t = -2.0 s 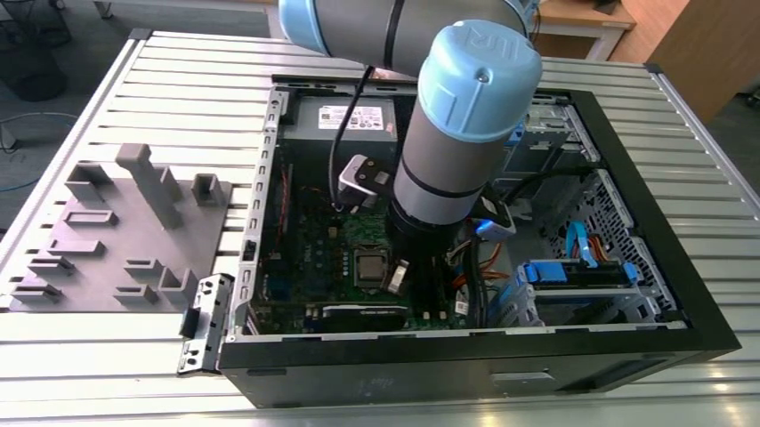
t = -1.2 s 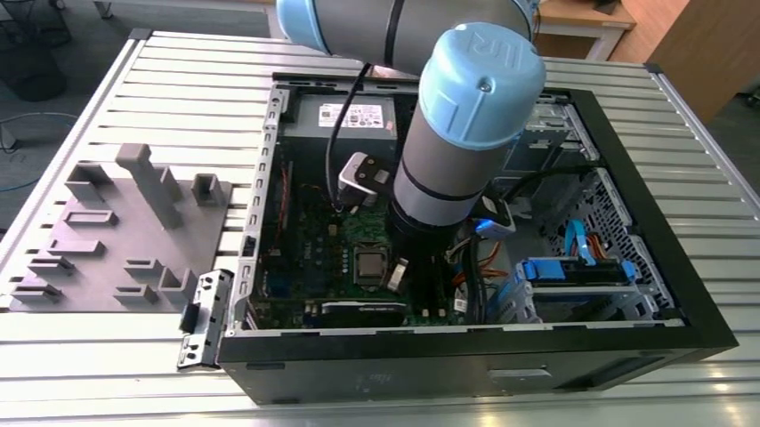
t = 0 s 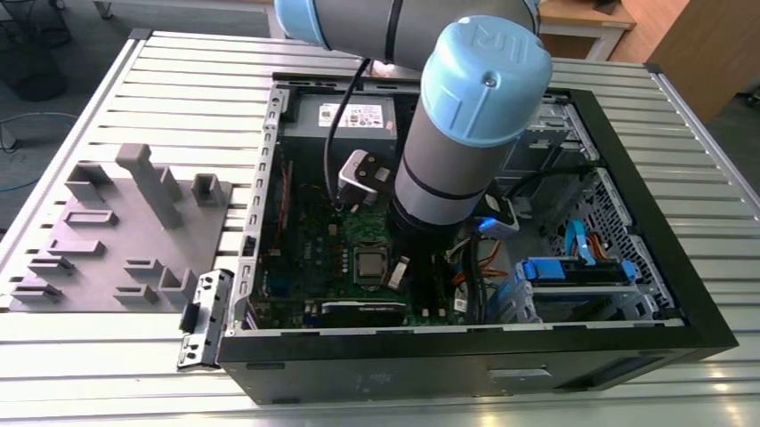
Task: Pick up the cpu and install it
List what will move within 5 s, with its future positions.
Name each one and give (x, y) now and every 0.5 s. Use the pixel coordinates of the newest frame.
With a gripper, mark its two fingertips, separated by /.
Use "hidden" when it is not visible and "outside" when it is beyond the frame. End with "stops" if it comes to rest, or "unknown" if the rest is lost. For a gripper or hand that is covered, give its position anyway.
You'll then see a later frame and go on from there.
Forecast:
gripper: (405, 280)/(404, 281) (405, 284)/(404, 284) (406, 285)/(406, 285) (408, 285)/(408, 286) (409, 284)/(408, 284) (410, 279)/(410, 279) (410, 276)/(410, 276) (403, 275)/(402, 275) (390, 273)/(390, 273) (384, 267)/(384, 268) (385, 262)/(385, 262)

